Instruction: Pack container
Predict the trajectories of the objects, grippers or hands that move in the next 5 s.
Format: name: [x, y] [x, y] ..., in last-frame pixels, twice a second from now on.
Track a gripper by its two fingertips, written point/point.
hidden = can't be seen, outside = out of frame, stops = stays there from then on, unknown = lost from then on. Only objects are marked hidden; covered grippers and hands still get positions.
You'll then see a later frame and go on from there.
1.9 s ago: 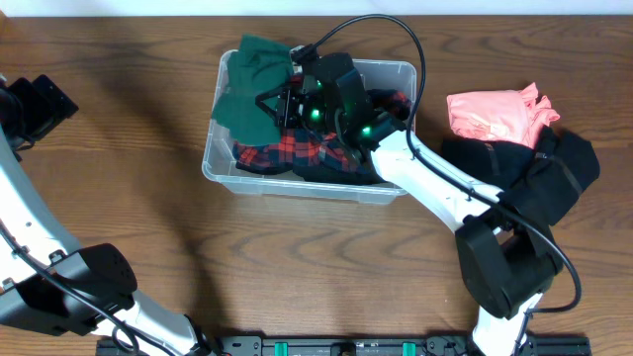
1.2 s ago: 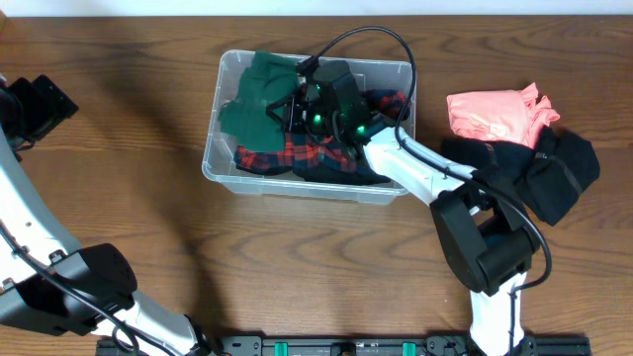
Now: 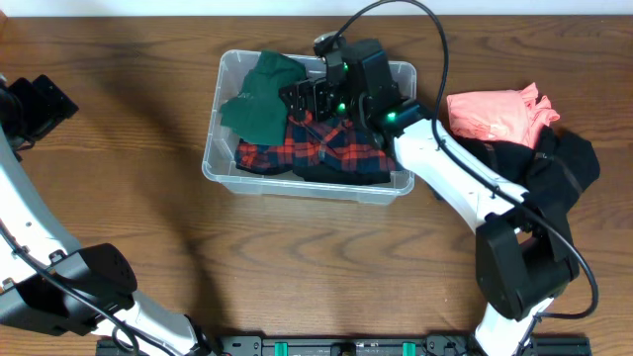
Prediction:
robot's right gripper: [279, 92]/[318, 78] [259, 94]/[300, 64] [255, 105]/[290, 75] [254, 115]/[288, 86] [253, 107]/[288, 78] [337, 44]/[390, 16] [527, 91]/[576, 121] [541, 159]/[570, 200] [555, 168]/[580, 210] [538, 178]/[561, 211] [542, 182]/[560, 205]

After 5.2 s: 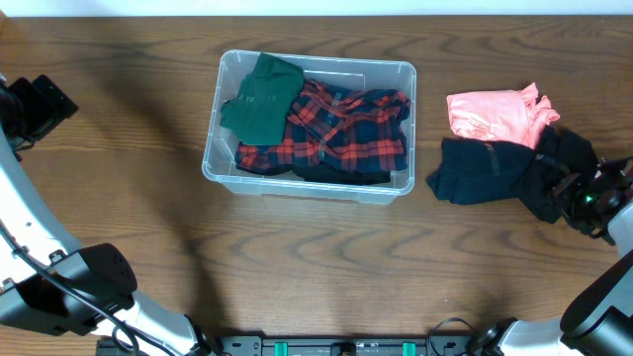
black folded garment: [555, 174] [550, 172] [547, 112] [458, 100] [370, 87] [350, 89] stops
robot's right gripper: [549, 189]/[556, 197] [549, 189]/[549, 189] [556, 122]/[556, 122] [480, 71]/[480, 71] [392, 78]/[392, 78] [373, 73]/[373, 73] [367, 80]/[367, 80] [370, 89]/[379, 71] [370, 85]/[387, 57] [358, 57]/[375, 32] [332, 76]/[350, 68]

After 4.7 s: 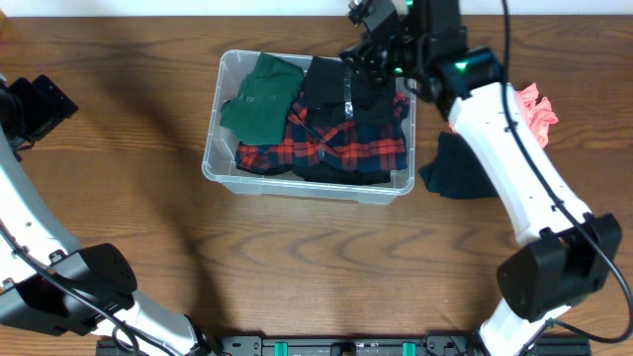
robot's right gripper: [342, 55]/[359, 40] [329, 88]/[347, 82] [328, 93]/[347, 87] [327, 84]/[352, 76] [430, 34]/[486, 24] [539, 110]/[587, 135] [513, 151]/[560, 161] [506, 156]/[548, 158] [497, 164]/[528, 168] [505, 164]/[510, 165] [500, 167]/[501, 167]

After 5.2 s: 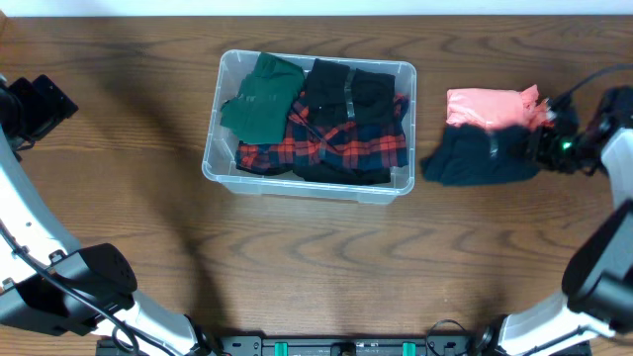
navy folded garment: [482, 154] [500, 105] [432, 71] [322, 92] [275, 124] [264, 135] [265, 142] [269, 149] [271, 154] [275, 165] [273, 165]
robot's right gripper: [515, 148]/[516, 148] [538, 104]/[539, 104] [462, 71]/[464, 71] [348, 83]/[349, 83] [301, 117]/[302, 117] [291, 126]/[292, 126] [292, 135]/[293, 135] [286, 144]/[311, 142] [292, 139]/[324, 131] [288, 112]/[308, 104] [285, 142]/[285, 142]

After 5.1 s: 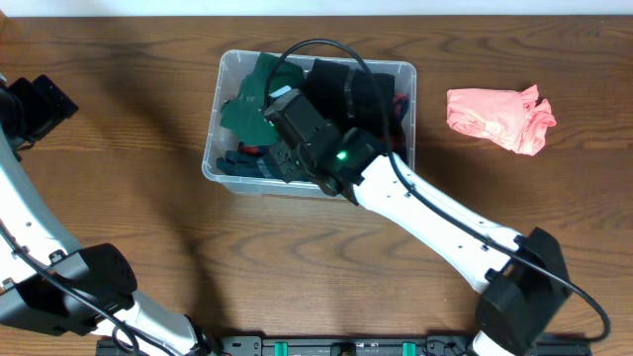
pink folded garment: [500, 117] [500, 117] [500, 117] [500, 117] [500, 117] [500, 117] [500, 117] [495, 116] [490, 114] [487, 102] [482, 72]
robot's right gripper: [285, 145]/[285, 145] [288, 158]/[288, 158] [281, 146]/[289, 141] [359, 72]/[413, 66] [518, 54]/[569, 74] [545, 97]/[587, 113] [520, 115]/[555, 127] [510, 111]/[537, 120] [512, 115]/[513, 115] [520, 106]/[520, 106] [518, 61]/[518, 61]

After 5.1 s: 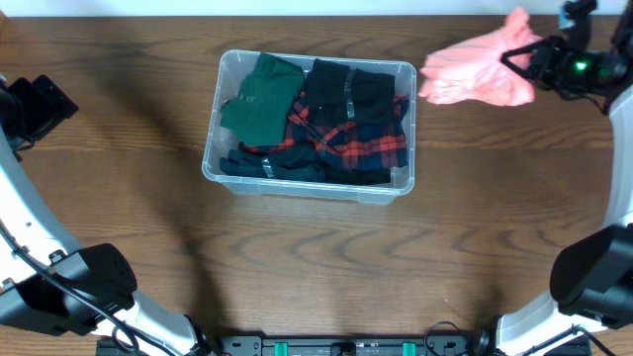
pink folded garment: [481, 66] [400, 77] [346, 104] [334, 122] [342, 135] [357, 144] [360, 147] [362, 147] stops
robot's right gripper: [502, 58]/[502, 58] [416, 65]/[417, 65] [357, 89]/[358, 90] [349, 113]/[350, 113] [365, 129]/[366, 129] [384, 137]/[385, 137] [388, 141]/[389, 141] [381, 142]/[402, 140] [382, 132]/[409, 126] [391, 123]/[424, 113] [382, 122]/[383, 121]

